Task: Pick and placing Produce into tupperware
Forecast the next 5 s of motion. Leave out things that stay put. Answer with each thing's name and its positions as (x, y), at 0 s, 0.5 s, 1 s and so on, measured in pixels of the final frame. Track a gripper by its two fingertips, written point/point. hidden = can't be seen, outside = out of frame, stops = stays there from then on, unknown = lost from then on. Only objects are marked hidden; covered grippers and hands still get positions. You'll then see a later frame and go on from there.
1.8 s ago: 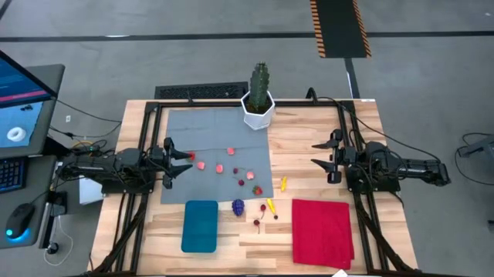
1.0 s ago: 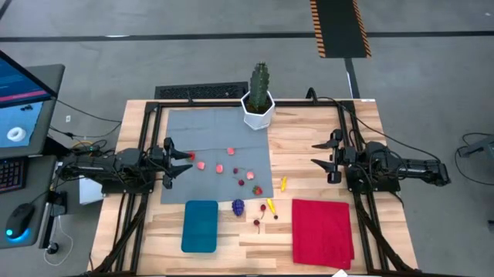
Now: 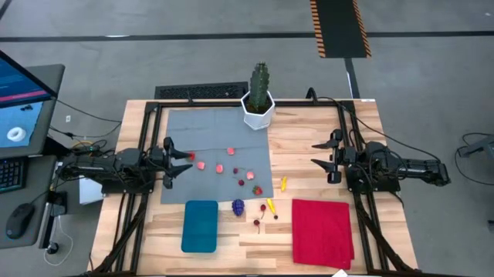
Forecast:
robot's right gripper: (311, 160)/(311, 146) (311, 160)/(311, 147) (312, 148)/(312, 139) (310, 147)/(312, 139) (311, 158)/(309, 147) (286, 176)/(287, 163) (286, 187)/(285, 174) (288, 188)/(286, 176) (286, 189)/(281, 178) (284, 187)/(280, 178) (282, 187)/(279, 181)

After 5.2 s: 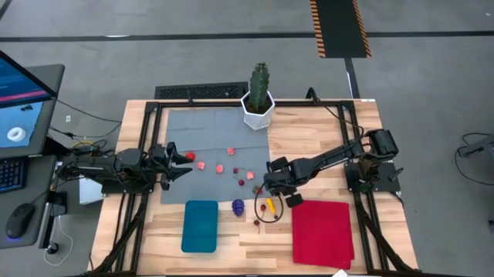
small yellow toy banana: hidden hidden hidden hidden (233, 201) hidden hidden hidden (205, 225) stops
robot's right gripper: (283, 188)/(281, 182) (282, 187)/(281, 185) (277, 186)/(277, 184) (250, 191)/(249, 189) (229, 204)/(229, 202) (212, 211)/(211, 209) (203, 219)/(203, 217) (204, 221)/(202, 218) (204, 221)/(199, 210) (207, 205)/(201, 193) (228, 176)/(223, 163)

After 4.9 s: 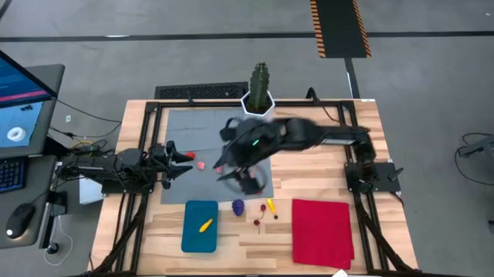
robot's left gripper: (194, 159)/(193, 167) (193, 159)/(193, 167) (194, 160)/(193, 168) (193, 156)/(193, 164) (196, 156)/(196, 164) (205, 151)/(208, 160) (215, 153)/(218, 161) (218, 163)/(221, 170) (218, 165)/(221, 172) stops
robot's right gripper: (220, 180)/(215, 168) (259, 162)/(254, 149) (299, 148)/(297, 139) (304, 172)/(302, 164) (301, 180)/(299, 173) (304, 187)/(302, 181) (306, 199)/(303, 193) (307, 206)/(304, 199) stops

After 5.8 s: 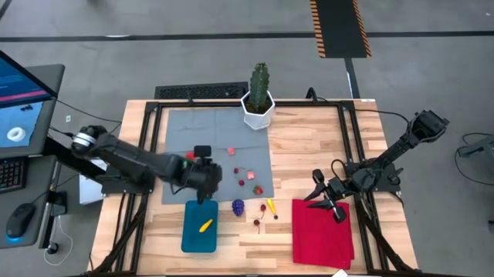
pink fruit chunk: hidden hidden (205, 188) (202, 196) (200, 206) (197, 216) (201, 215) (205, 211) stops
robot's left gripper: (216, 167)/(216, 173) (209, 166)/(210, 171) (204, 179)/(207, 186) (195, 206)/(197, 212) (196, 214)/(198, 220) (197, 216)/(199, 221) (200, 210)/(202, 217) (200, 207)/(204, 218) (192, 189)/(196, 202) (184, 173)/(186, 186) (189, 168)/(188, 181)
robot's right gripper: (306, 207)/(303, 200) (305, 204)/(302, 198) (305, 204)/(302, 198) (305, 204)/(302, 198) (305, 204)/(302, 197) (301, 197)/(299, 191) (301, 197)/(299, 191) (302, 198)/(299, 190) (290, 188)/(288, 180) (271, 184)/(271, 176) (257, 181)/(257, 174)

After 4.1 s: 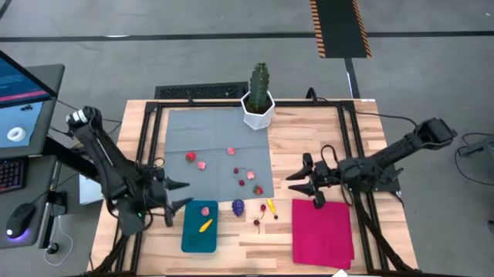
red toy strawberry: (258, 190) (258, 190) (258, 190) (258, 190) hidden hidden hidden hidden hidden (235, 197) (233, 193)
robot's left gripper: (190, 184)/(193, 197) (184, 174)/(185, 187) (191, 165)/(191, 178) (195, 165)/(194, 177) (193, 158)/(195, 170) stops
robot's right gripper: (288, 187)/(286, 179) (267, 185)/(267, 176) (259, 181)/(259, 174) (265, 188)/(267, 178) (261, 192)/(263, 182) (254, 196)/(256, 186) (254, 195)/(255, 188) (247, 200)/(247, 192) (234, 208)/(234, 201) (229, 191)/(231, 190) (226, 195)/(223, 188)

